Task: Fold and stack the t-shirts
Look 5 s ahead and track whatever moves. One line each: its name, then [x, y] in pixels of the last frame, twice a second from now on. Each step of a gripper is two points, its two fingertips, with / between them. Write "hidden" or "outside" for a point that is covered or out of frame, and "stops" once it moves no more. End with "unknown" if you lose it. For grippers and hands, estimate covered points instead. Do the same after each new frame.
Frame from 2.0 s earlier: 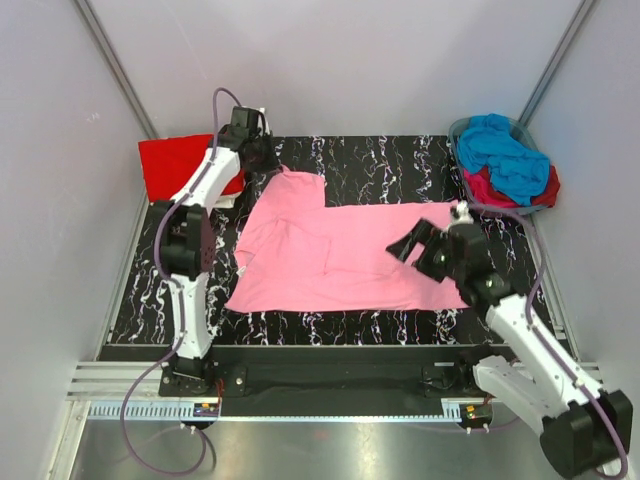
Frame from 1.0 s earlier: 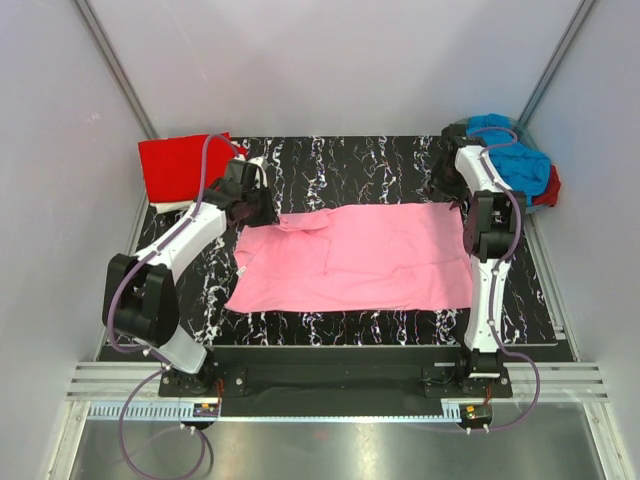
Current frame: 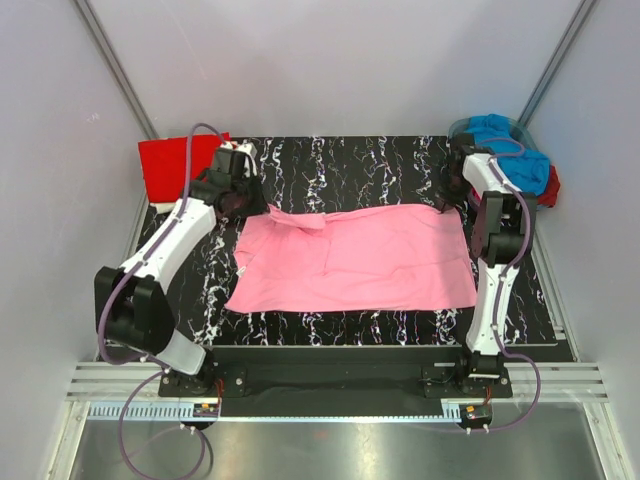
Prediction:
pink t-shirt: [352, 259] [354, 267] [354, 273] [354, 274] [354, 273] [357, 270] [360, 267] [359, 266] [358, 263] [357, 258] [357, 252]
robot's left gripper: [269, 211]/[269, 211] [258, 223]/[258, 223] [251, 242]/[251, 242] [233, 272]/[253, 269] [248, 284]/[263, 279] [276, 252]/[286, 250] [336, 198]/[359, 200] [268, 173]/[302, 172] [225, 256]/[260, 258] [234, 267]/[267, 270] [236, 264]/[268, 269]
robot's right gripper: [443, 210]/[443, 210] [452, 222]/[452, 222] [454, 241]/[454, 241] [449, 261]/[475, 282] [421, 254]/[446, 270] [393, 282]/[411, 289] [317, 313]/[345, 308] [369, 235]/[401, 240] [362, 209]/[390, 210] [350, 211]/[375, 212] [344, 181]/[367, 187]

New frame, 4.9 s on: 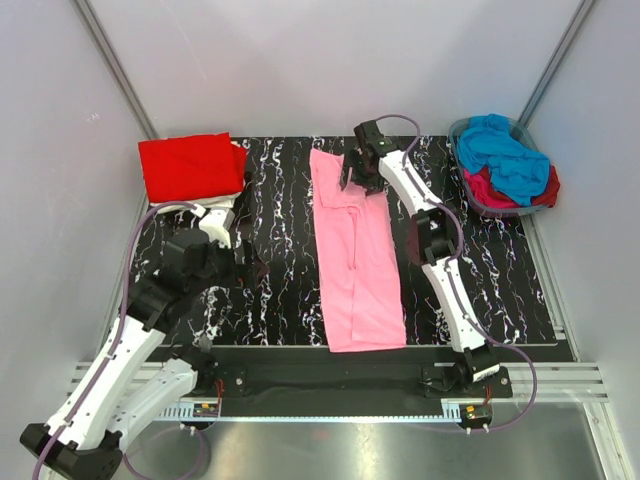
pink t-shirt: [357, 254] [357, 246] [357, 239] [357, 239] [357, 239] [357, 239] [356, 240] [352, 243] [349, 243] [348, 225] [350, 220]
robot's left gripper: [236, 264]/[268, 269] [236, 264]/[268, 268] [266, 291]/[294, 290] [304, 339]/[328, 337] [317, 329]/[339, 327] [327, 326]/[340, 324] [335, 324]/[335, 324] [323, 332]/[323, 332] [318, 317]/[318, 317] [310, 279]/[310, 279] [317, 244]/[317, 244]
robot's right gripper: [343, 189]/[367, 193] [339, 173]/[364, 182] [374, 166]/[405, 178] [401, 300]/[426, 313] [397, 316]/[412, 324] [399, 317]/[405, 320] [401, 317]/[401, 318] [397, 323]/[397, 323] [390, 311]/[390, 311] [391, 263]/[391, 263] [394, 238]/[394, 238]

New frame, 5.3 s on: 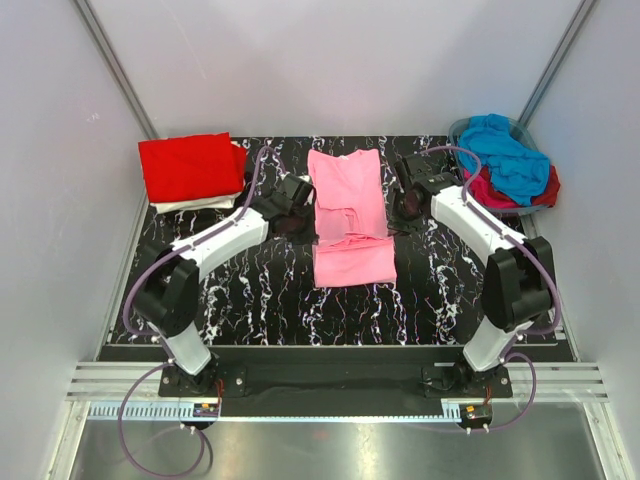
pink t-shirt: [350, 220] [350, 219] [350, 217] [350, 217] [350, 217] [350, 217] [350, 217] [350, 217] [349, 221] [345, 249] [344, 268]
robot's left gripper: [317, 242]/[317, 242] [317, 239]/[317, 239] [315, 236]/[317, 235] [286, 207]/[302, 204] [300, 276]/[315, 274] [306, 280]/[320, 277] [307, 280]/[321, 276] [316, 278]/[322, 277] [322, 279]/[322, 279] [324, 313]/[324, 313] [311, 336]/[311, 336]
robot's right gripper: [392, 234]/[392, 234] [389, 233]/[389, 233] [384, 230]/[388, 231] [383, 206]/[411, 214] [386, 267]/[407, 277] [387, 273]/[401, 280] [389, 275]/[396, 278] [391, 276]/[394, 277] [393, 277]/[393, 277] [398, 294]/[398, 294] [400, 318]/[400, 318]

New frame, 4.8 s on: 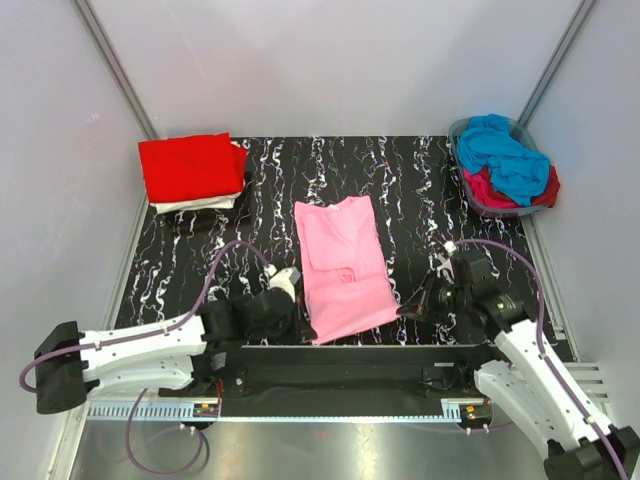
pink t-shirt: [343, 269] [345, 264] [344, 252] [346, 248] [346, 248] [346, 248] [346, 248] [346, 248] [345, 247] [315, 223] [266, 195]
robot's left gripper: [315, 334]/[315, 334] [313, 305]/[313, 305] [307, 272]/[307, 272] [300, 230]/[305, 229] [274, 233]/[302, 224] [288, 231]/[309, 225] [295, 217]/[313, 214] [298, 222]/[315, 221] [314, 221]/[314, 221] [297, 190]/[297, 190] [253, 170]/[253, 170]
robot's right gripper: [399, 311]/[399, 311] [400, 291]/[400, 291] [394, 256]/[394, 256] [378, 199]/[387, 203] [365, 212]/[393, 223] [376, 251]/[402, 264] [373, 253]/[398, 264] [371, 256]/[396, 268] [370, 254]/[394, 266] [375, 257]/[398, 269] [376, 255]/[398, 268]

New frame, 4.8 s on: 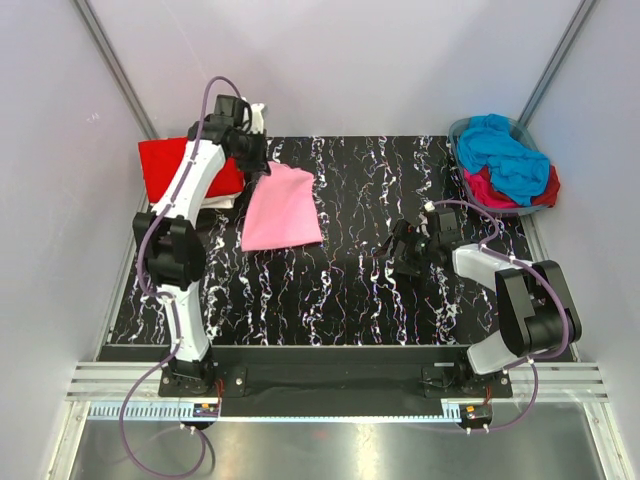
pink t-shirt: [282, 210] [247, 178] [247, 162] [223, 155] [212, 160] [208, 143] [198, 155] stops
robot's left gripper: [269, 172]/[269, 172] [235, 145]/[235, 145] [225, 118]/[225, 118] [197, 113]/[197, 113] [184, 119]/[184, 119] [174, 100]/[174, 100] [153, 122]/[154, 122] [141, 126]/[168, 112] [180, 101]/[211, 91] [204, 142]/[237, 128] [304, 268]/[335, 285]

